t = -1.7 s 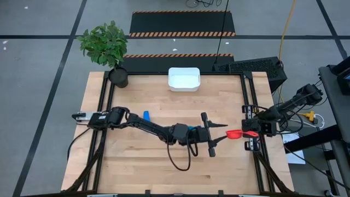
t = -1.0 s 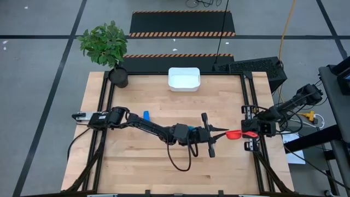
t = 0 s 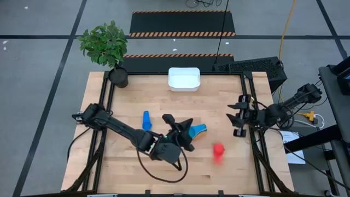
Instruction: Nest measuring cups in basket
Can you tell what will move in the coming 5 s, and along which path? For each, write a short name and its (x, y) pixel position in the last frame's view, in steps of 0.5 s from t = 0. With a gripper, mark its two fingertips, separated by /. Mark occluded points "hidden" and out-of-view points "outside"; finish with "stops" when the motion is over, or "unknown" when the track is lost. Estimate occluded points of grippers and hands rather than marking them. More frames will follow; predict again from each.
red measuring cup: (218, 152) (232, 175) (238, 185) (238, 185) (238, 185) (227, 172) (216, 159) (210, 147) stops
robot's right gripper: (228, 115)/(229, 107) (216, 122)/(217, 114) (234, 164)/(231, 158) (244, 182)/(241, 175) outside/(246, 193) (247, 196)/(244, 192) (226, 172)/(224, 169) (214, 164)/(213, 159) (205, 166)/(204, 158) (203, 161)/(202, 154) (205, 157)/(204, 152)

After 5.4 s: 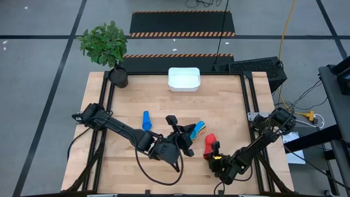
red measuring cup: (209, 144) (217, 143) (223, 143) (228, 146) (232, 149) (235, 152) (238, 154) stops
robot's left gripper: (195, 123)/(196, 124) (195, 123)/(196, 124) (195, 120)/(198, 126) (206, 129)/(210, 138) (209, 142)/(212, 150) (214, 135)/(220, 148) (217, 142)/(220, 154) (219, 146)/(221, 158) (219, 147)/(221, 160) (225, 147)/(227, 155) (224, 150)/(226, 157)
robot's right gripper: (206, 153)/(205, 152) (211, 152)/(211, 152) (228, 150)/(228, 150) (248, 152)/(248, 152) (258, 154)/(258, 154) (261, 155)/(261, 155) (261, 154)/(261, 154) (260, 154)/(260, 154) (260, 154)/(260, 154) (260, 154)/(260, 154) (265, 154)/(265, 154)

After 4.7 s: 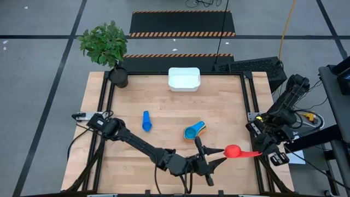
red measuring cup: (239, 152) (241, 153) (242, 151) (242, 150) (231, 152) (216, 161) (219, 164) (219, 164) (219, 163) (219, 159) (222, 149)
robot's left gripper: (224, 150)/(227, 157) (225, 150)/(227, 157) (227, 152)/(227, 155) (227, 152)/(227, 153) (220, 151)/(220, 151) (210, 142)/(210, 142) (201, 145)/(201, 145) (202, 140)/(202, 141) (202, 139)/(202, 140) (202, 138)/(203, 139) (203, 135)/(204, 136)
robot's right gripper: (262, 154)/(262, 154) (265, 154)/(265, 154) (266, 151)/(266, 151) (265, 150)/(265, 150) (258, 148)/(252, 139) (254, 148)/(246, 135) (226, 155)/(223, 145) (226, 177)/(222, 168) (222, 177)/(219, 169) (220, 173)/(219, 169) (226, 159)/(226, 159)

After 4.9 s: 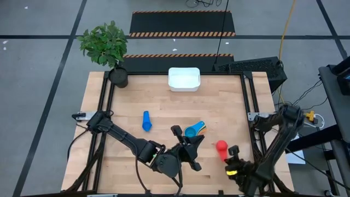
red measuring cup: (223, 150) (219, 143) (215, 136) (226, 158) (228, 166) (226, 161) (225, 160) (224, 159) (221, 154) (214, 147) (205, 134)
robot's left gripper: (203, 135)/(204, 136) (193, 131)/(197, 136) (180, 137)/(185, 144) (200, 149)/(203, 157) (210, 158)/(211, 168) (210, 163)/(211, 172) (209, 159)/(211, 168) (209, 158)/(211, 168) (209, 161)/(210, 162) (201, 153)/(201, 153) (196, 145)/(196, 145)
robot's right gripper: (225, 160)/(225, 160) (225, 153)/(225, 153) (236, 142)/(236, 142) (246, 155)/(246, 155) (249, 162)/(249, 162) (248, 158)/(248, 158) (245, 157)/(245, 157) (244, 157)/(244, 157) (244, 157)/(244, 157) (235, 149)/(232, 143) (234, 145)/(227, 132)

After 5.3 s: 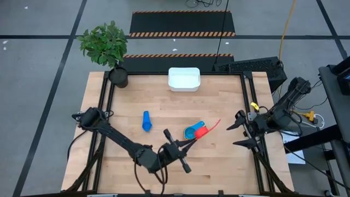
red measuring cup: (205, 130) (206, 130) (210, 131) (212, 132) (213, 133) (213, 134) (214, 135) (215, 136) (215, 135) (214, 134) (211, 135)
robot's left gripper: (196, 139)/(196, 139) (195, 136)/(195, 136) (201, 137)/(201, 137) (201, 138)/(201, 139) (201, 139)/(201, 139) (201, 139)/(201, 139) (202, 137)/(202, 138) (202, 138)/(202, 138) (202, 138)/(202, 138) (202, 138)/(202, 139) (187, 131)/(192, 143)
robot's right gripper: (234, 143)/(228, 130) (237, 139)/(231, 126) (238, 142)/(231, 129) (237, 140)/(231, 128) (237, 140)/(231, 127) (237, 141)/(230, 128) (232, 140)/(228, 131) (232, 140)/(230, 137) (232, 143)/(228, 135) (230, 139)/(230, 138) (228, 137)/(228, 137)

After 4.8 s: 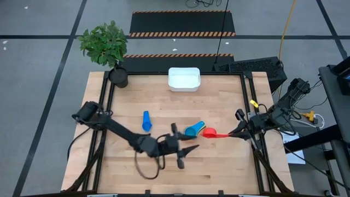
red measuring cup: (214, 134) (206, 136) (200, 141) (197, 137) (195, 134) (195, 132) stops
robot's left gripper: (198, 138)/(200, 145) (179, 132)/(184, 144) (180, 126)/(185, 135) (181, 125)/(185, 134) (181, 126)/(185, 135) (181, 126)/(185, 135) (181, 126)/(185, 135) (181, 126)/(185, 135) (180, 129)/(185, 138) (176, 121)/(182, 129) (176, 115)/(182, 121)
robot's right gripper: (229, 137)/(229, 136) (220, 137)/(220, 137) (212, 137)/(212, 137) (205, 130)/(205, 130) (203, 129)/(203, 129) (203, 127)/(203, 127) (203, 125)/(203, 125) (203, 123)/(202, 122) (204, 122)/(202, 118) (207, 117)/(203, 111) (212, 118)/(208, 111)

